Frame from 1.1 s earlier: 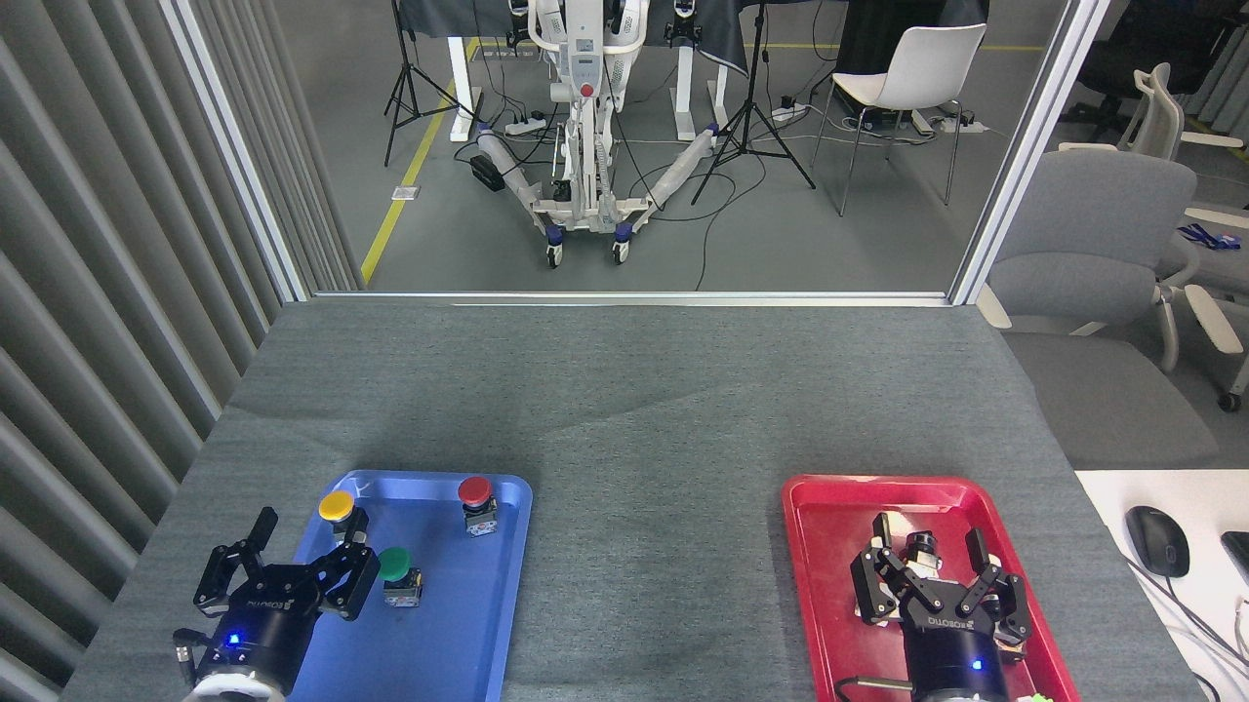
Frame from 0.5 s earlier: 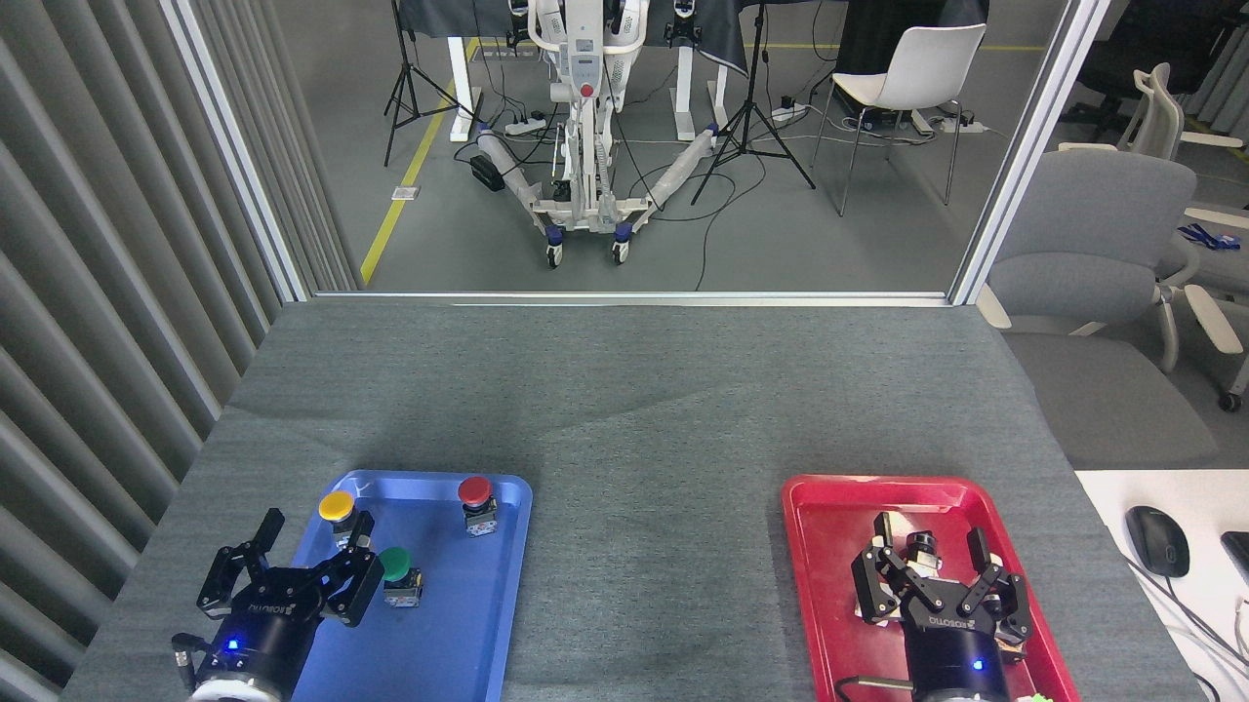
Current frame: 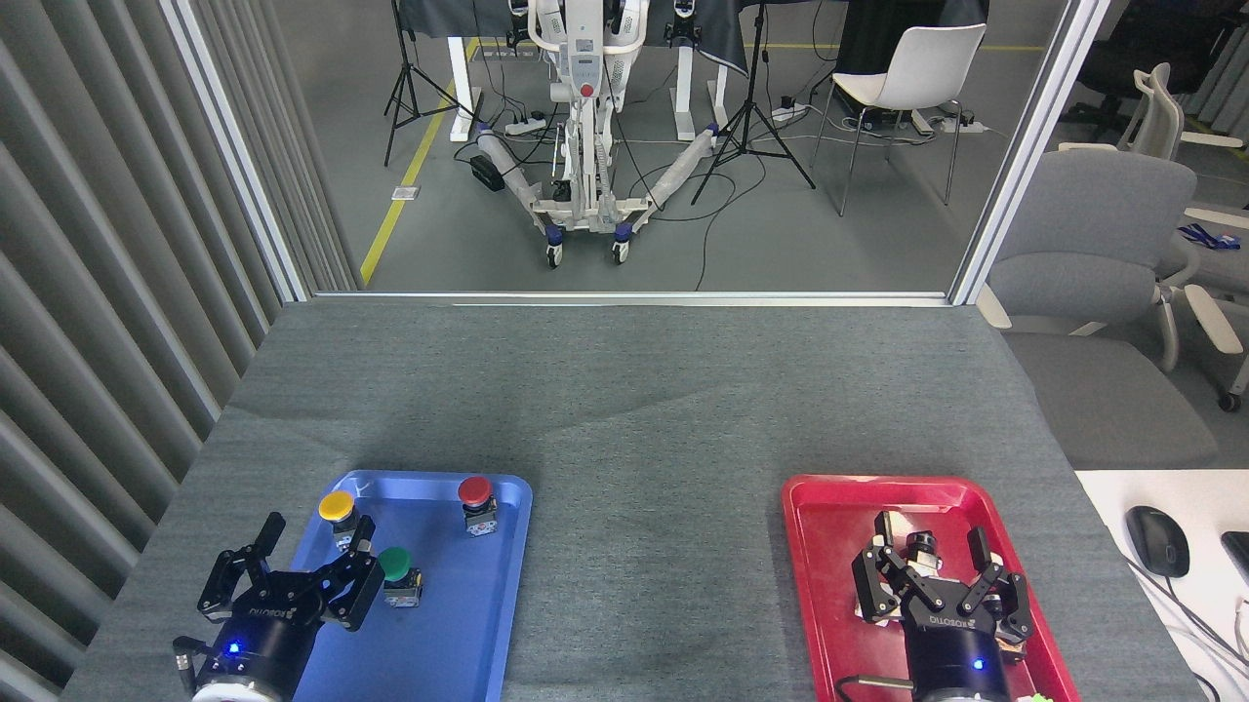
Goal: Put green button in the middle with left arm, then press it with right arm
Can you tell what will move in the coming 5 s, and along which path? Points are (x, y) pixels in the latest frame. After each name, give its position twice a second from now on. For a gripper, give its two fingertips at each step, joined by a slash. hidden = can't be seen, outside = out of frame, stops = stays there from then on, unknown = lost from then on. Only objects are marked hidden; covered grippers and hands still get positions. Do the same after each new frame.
green push button: (398, 577) (398, 577) (398, 577) (398, 577) (398, 577) (398, 577) (398, 577) (399, 576) (402, 572) (572, 554) (644, 557)
robot's left gripper: (281, 509)/(363, 511) (282, 506)/(364, 509) (283, 506)/(365, 509) (281, 502)/(364, 505) (338, 554)/(417, 556) (358, 604)/(434, 605) (369, 585)/(441, 586) (385, 569)/(426, 569) (406, 563)/(406, 563) (587, 539)/(587, 539) (660, 552)/(660, 552)

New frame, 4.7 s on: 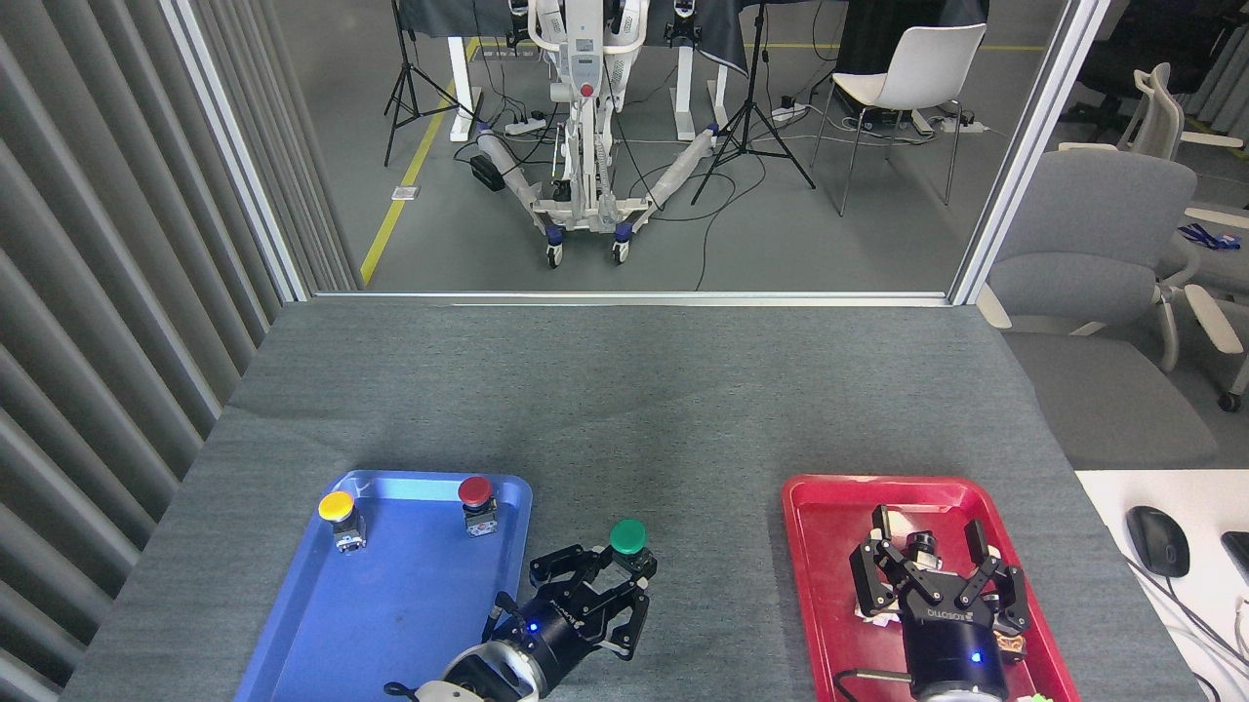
green push button: (630, 548) (654, 564) (663, 578) stops
robot's left gripper: (642, 543)/(642, 543) (665, 565)/(666, 565) (640, 563)/(695, 602) (655, 546)/(715, 594) (396, 521)/(476, 540) (270, 547)/(360, 548) (258, 554)/(347, 552) (257, 558)/(346, 555) (256, 559)/(345, 556) (264, 565)/(351, 564) (267, 568)/(354, 567)
robot's right gripper: (967, 519)/(881, 508) (970, 519)/(883, 508) (971, 520)/(884, 509) (965, 524)/(879, 513) (823, 520)/(820, 520) (708, 537)/(708, 537) (663, 549)/(663, 549) (673, 558)/(661, 562) (780, 509)/(704, 519) (888, 534)/(808, 529) (917, 516)/(833, 512)

